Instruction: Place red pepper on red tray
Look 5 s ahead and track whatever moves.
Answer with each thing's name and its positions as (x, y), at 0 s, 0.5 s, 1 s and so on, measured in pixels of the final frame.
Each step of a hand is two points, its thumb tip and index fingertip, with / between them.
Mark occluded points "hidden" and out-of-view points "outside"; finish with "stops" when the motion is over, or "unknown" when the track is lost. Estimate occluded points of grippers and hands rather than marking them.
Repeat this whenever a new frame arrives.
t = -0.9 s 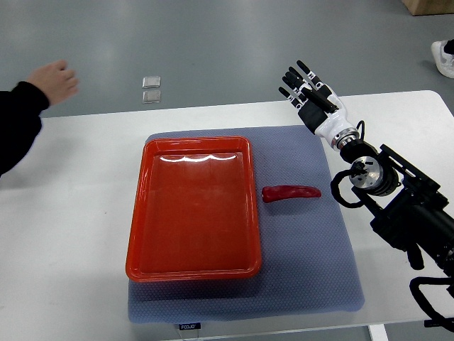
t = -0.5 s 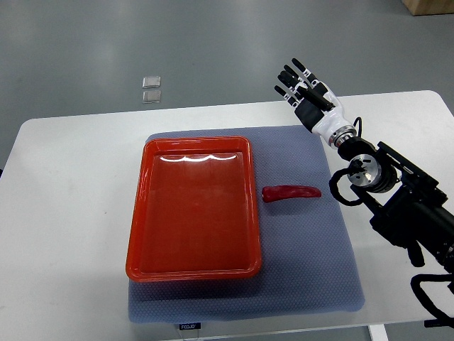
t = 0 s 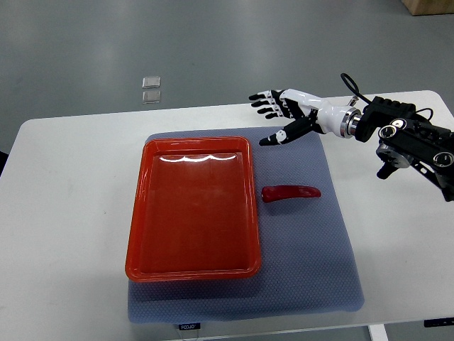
red pepper: (291, 193) (291, 193) (293, 193) (294, 194) (309, 129) (279, 112) (203, 144) (209, 166) (217, 173) stops
black and white robot hand: (261, 143)/(250, 98) (277, 202)/(252, 160) (282, 202)/(264, 172) (288, 202)/(276, 184) (305, 138)/(291, 121) (277, 121)/(262, 104) (202, 153)/(187, 137) (206, 174)/(193, 161) (213, 181)/(201, 168) (211, 166)/(201, 151) (206, 117)/(202, 94)

